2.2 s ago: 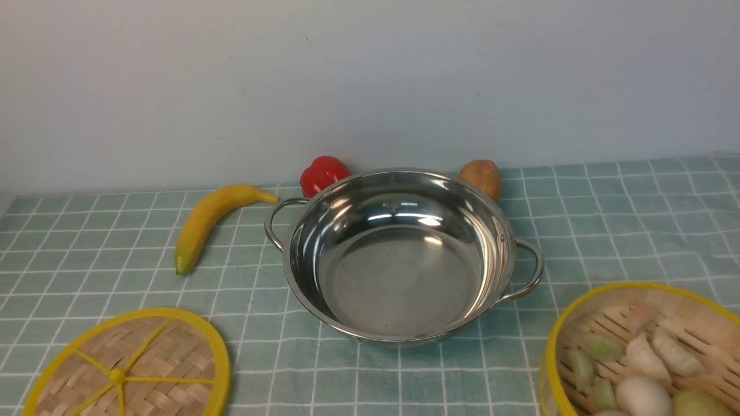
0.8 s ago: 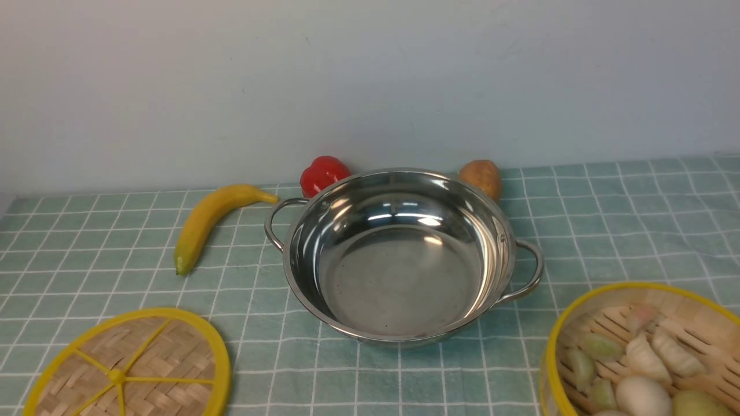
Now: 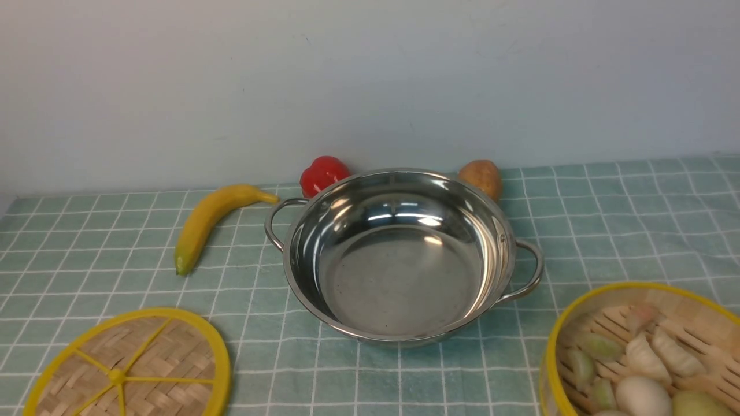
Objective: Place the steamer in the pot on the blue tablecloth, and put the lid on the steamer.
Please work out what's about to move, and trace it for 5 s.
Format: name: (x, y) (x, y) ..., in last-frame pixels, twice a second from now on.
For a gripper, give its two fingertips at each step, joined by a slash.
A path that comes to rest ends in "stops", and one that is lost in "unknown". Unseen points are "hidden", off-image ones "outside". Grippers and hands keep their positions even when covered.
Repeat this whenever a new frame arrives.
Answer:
bamboo steamer basket with food: (653, 379) (653, 379) (653, 379) (653, 379) (653, 379) (653, 379) (653, 379) (653, 379) (653, 379) (653, 379) (656, 362)
robot's right gripper: outside outside outside (668, 415)/(681, 390) outside outside outside outside outside outside outside

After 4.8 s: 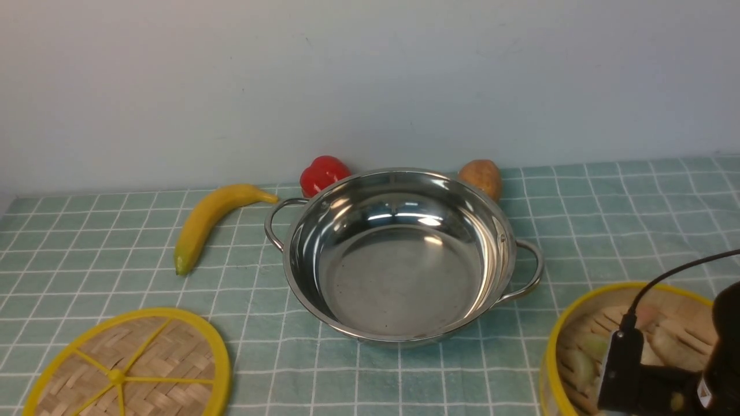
bamboo steamer basket with food: (653, 379) (659, 335) (665, 292) (590, 246) (494, 200) (427, 199) (419, 210) (400, 233) (400, 243) (399, 253) (399, 257)
robot's right gripper: outside outside (645, 386)/(649, 379) (591, 250)/(595, 244) (465, 237)/(467, 231) (408, 265)/(410, 258) (405, 275)/(406, 268) (384, 293)/(385, 287) (388, 314)/(389, 308) (389, 313)/(390, 302) (391, 317)/(395, 289)

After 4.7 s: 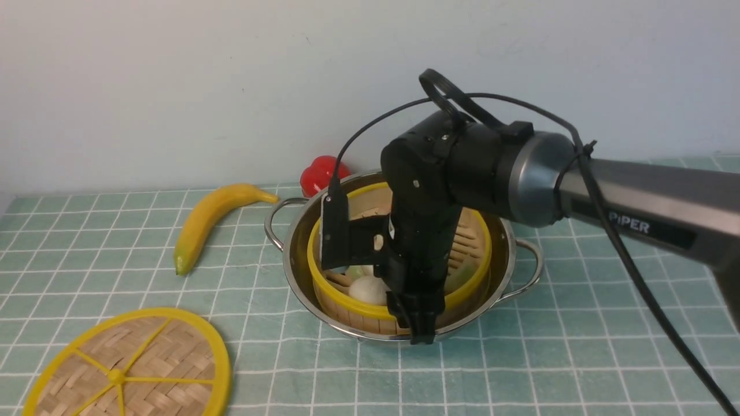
robot's right gripper: (386, 315)/(389, 291) (389, 301)/(393, 273) (395, 142)/(403, 130) outside outside outside outside outside outside stops

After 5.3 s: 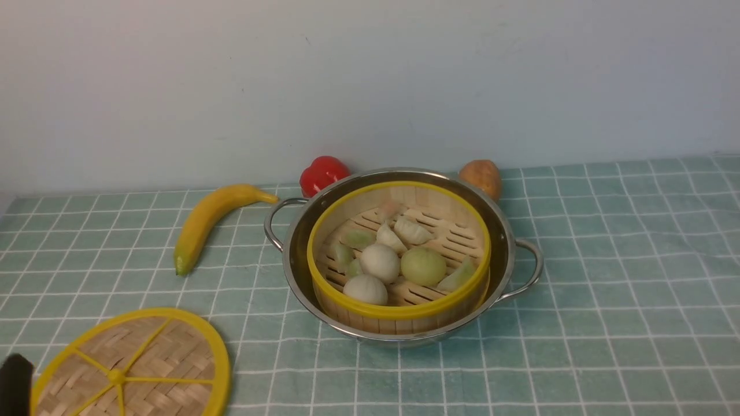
yellow-rimmed woven lid: (125, 384) (125, 384) (125, 384) (125, 384) (125, 384) (125, 384) (125, 384) (125, 384) (125, 383) (121, 362) (145, 277)
robot's left gripper: outside/(39, 377) outside outside outside/(47, 388) (31, 343)/(102, 348) outside (85, 362)/(125, 366) (92, 383)/(130, 385) (106, 383)/(141, 386) (119, 384)/(129, 385) (91, 267)/(102, 269)

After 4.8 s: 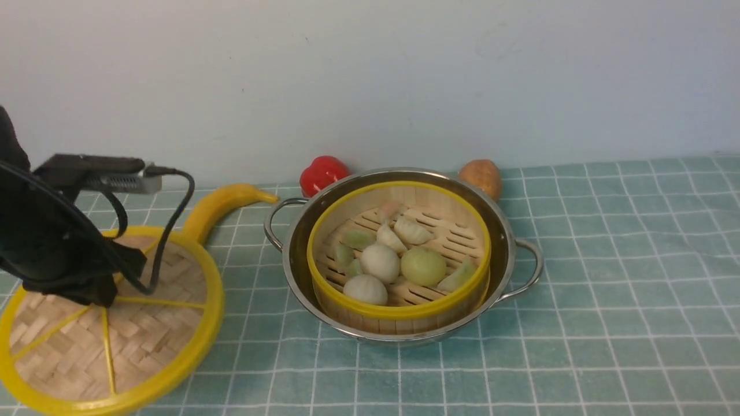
yellow-rimmed woven lid: (110, 320) (215, 191) (323, 207) (388, 219) (390, 220) (393, 222) (394, 229) (395, 235) stops
robot's left gripper: (103, 308)/(114, 309) (203, 173)/(212, 178) (370, 187)/(376, 194) (383, 210)/(389, 217) (385, 205)/(391, 212) (390, 210)/(396, 217) (391, 216)/(397, 223) (395, 221)/(400, 228) (402, 220)/(407, 227) stops

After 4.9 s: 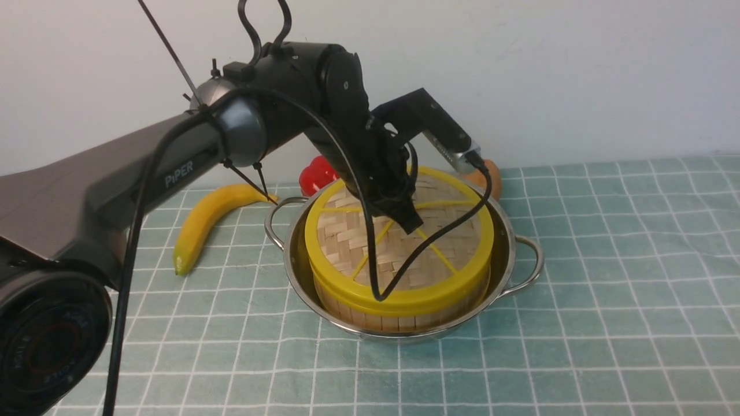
robot's left gripper: (406, 217)/(411, 224) (406, 214)/(413, 221) (392, 216)/(402, 228) (392, 207)/(402, 219) (396, 205)/(407, 217) (406, 202)/(419, 215) (339, 51)/(362, 65) outside (163, 71)/(194, 84) (5, 354)/(43, 359) outside

